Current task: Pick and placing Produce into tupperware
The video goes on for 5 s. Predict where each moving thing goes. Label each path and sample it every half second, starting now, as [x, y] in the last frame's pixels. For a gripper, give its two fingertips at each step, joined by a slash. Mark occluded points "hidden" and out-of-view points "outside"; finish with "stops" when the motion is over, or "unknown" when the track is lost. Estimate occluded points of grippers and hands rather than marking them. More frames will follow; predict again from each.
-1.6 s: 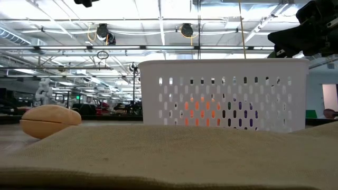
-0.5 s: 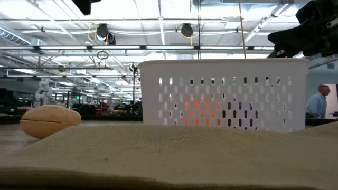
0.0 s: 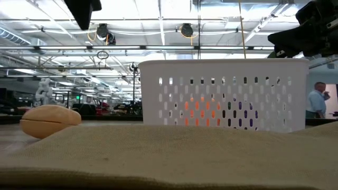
tan toy potato: [51, 122] [51, 122] [51, 122] [51, 122] [51, 122] [51, 122] [54, 122] [63, 104] [74, 60] [85, 16] [95, 0]
robot's left gripper: [87, 30]/outside [81, 77]/[56, 63] [72, 97]/[44, 79] [76, 100]/[52, 84] [66, 116]/[37, 109] [64, 140]/[30, 147] [62, 142]/[36, 149] [56, 133]/[37, 135] [70, 82]/[53, 77] [85, 35]/[69, 23] [97, 2]/outside

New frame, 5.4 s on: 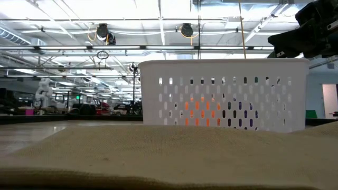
tan toy potato: hidden hidden hidden hidden hidden [162, 6] [187, 37] [200, 51] [202, 50] [200, 65] [199, 78]
robot's left gripper: outside outside [89, 3]/outside outside outside [163, 24]/[160, 6] [193, 54]/[191, 39] [203, 71]/[199, 57] [202, 71]/[198, 57] [198, 82]/[193, 75] [202, 90]/[199, 85]

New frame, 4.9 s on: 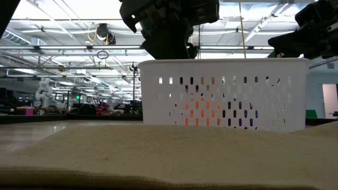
tan toy potato: [199, 77] [200, 82] [200, 82] [204, 84] [206, 84] [206, 85] [206, 89] [203, 92] [196, 80] [193, 78] [193, 82]
robot's left gripper: [200, 91]/[196, 87] [201, 92]/[200, 87] [200, 93]/[198, 88] [202, 98]/[199, 95] [203, 103]/[200, 101] [205, 100]/[203, 98] [206, 96]/[205, 97] [200, 96]/[200, 99] [199, 89]/[198, 89] [197, 78]/[194, 74] [190, 91]/[187, 88]

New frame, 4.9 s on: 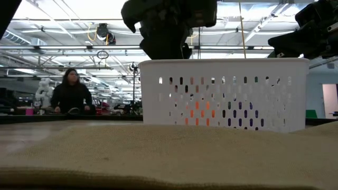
tan toy potato: [192, 79] [196, 94] [199, 99] [209, 114] stops
robot's left gripper: [190, 92]/[187, 89] [190, 106]/[185, 104] [194, 105]/[186, 101] [195, 91]/[187, 84] [191, 54]/[190, 54] [181, 8]/[181, 8] [137, 2]/[137, 2] [106, 11]/[106, 11] [103, 29]/[103, 29] [92, 27]/[92, 27] [80, 30]/[80, 30]

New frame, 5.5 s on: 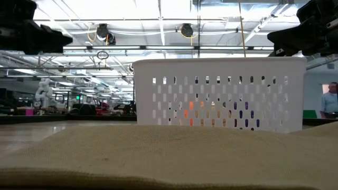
robot's left gripper: [70, 39]/[70, 39] [68, 40]/[68, 40] [73, 44]/[73, 44] [83, 59]/[83, 59] [75, 55]/[75, 55] [75, 55]/[75, 55] [81, 60]/[80, 59] stops
robot's right gripper: [270, 44]/[270, 44] [270, 45]/[270, 45] [267, 47]/[267, 47] [260, 60]/[260, 60] [265, 56]/[265, 56] stops

